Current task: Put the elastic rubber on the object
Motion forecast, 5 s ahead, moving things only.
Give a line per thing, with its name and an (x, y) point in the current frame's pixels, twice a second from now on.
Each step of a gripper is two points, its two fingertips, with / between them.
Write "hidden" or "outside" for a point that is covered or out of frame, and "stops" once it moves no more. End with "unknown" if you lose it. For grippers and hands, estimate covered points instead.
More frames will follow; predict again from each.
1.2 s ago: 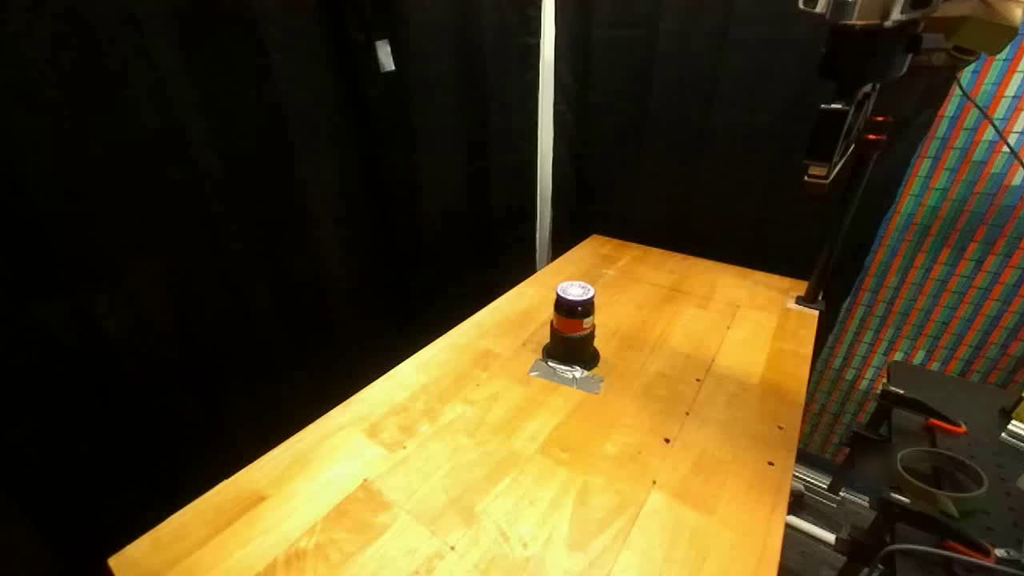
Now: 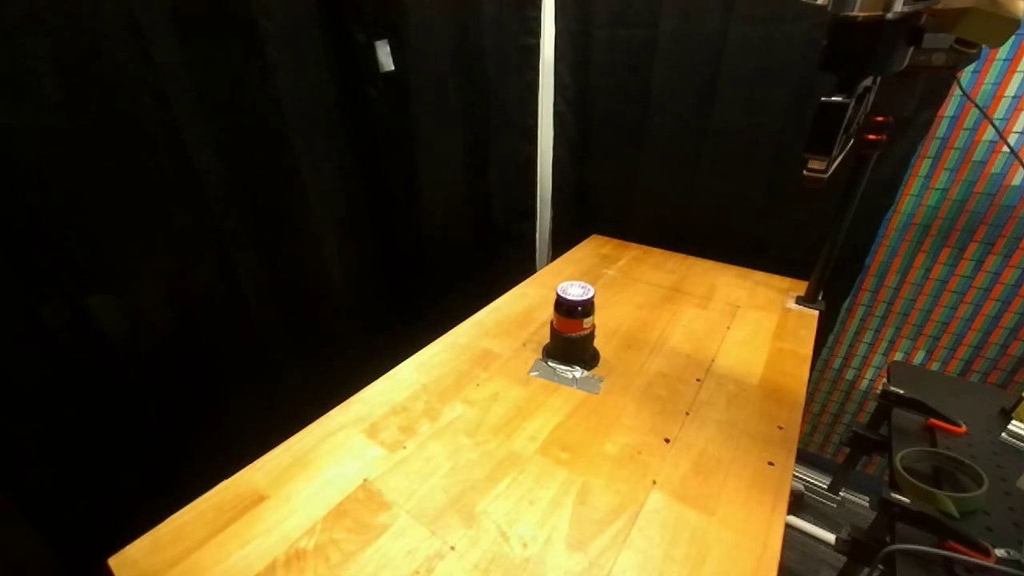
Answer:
thin rubber band: (829, 165) (829, 165) (825, 166) (794, 178) (764, 190) (726, 202) (661, 223) (613, 245) (586, 261) (567, 274) (563, 286)
gripper: (833, 153)/(811, 182) (833, 153)/(811, 182) (833, 153)/(811, 182) (833, 153)/(811, 182) (804, 171)/(782, 201) (733, 194)/(708, 220) (669, 215)/(642, 237) (624, 239)/(595, 259) (594, 256)/(564, 275) (580, 266)/(550, 285) (578, 281)/(547, 300)

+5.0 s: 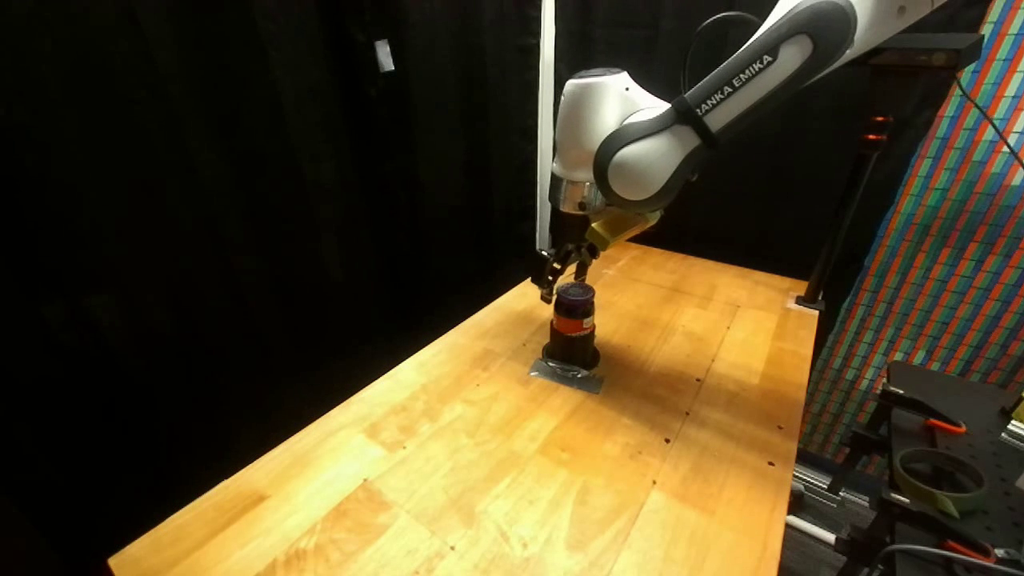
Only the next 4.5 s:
thin rubber band: (563, 286) (573, 297) (579, 291) (582, 297) (585, 302) (588, 304) (590, 301) (590, 301) (582, 302) (574, 301)
gripper: (578, 281)/(547, 300) (588, 294)/(557, 314) (595, 289)/(564, 307) (609, 299)/(580, 319) (613, 304)/(586, 323) (620, 312)/(609, 319) (619, 310)/(616, 312) stops

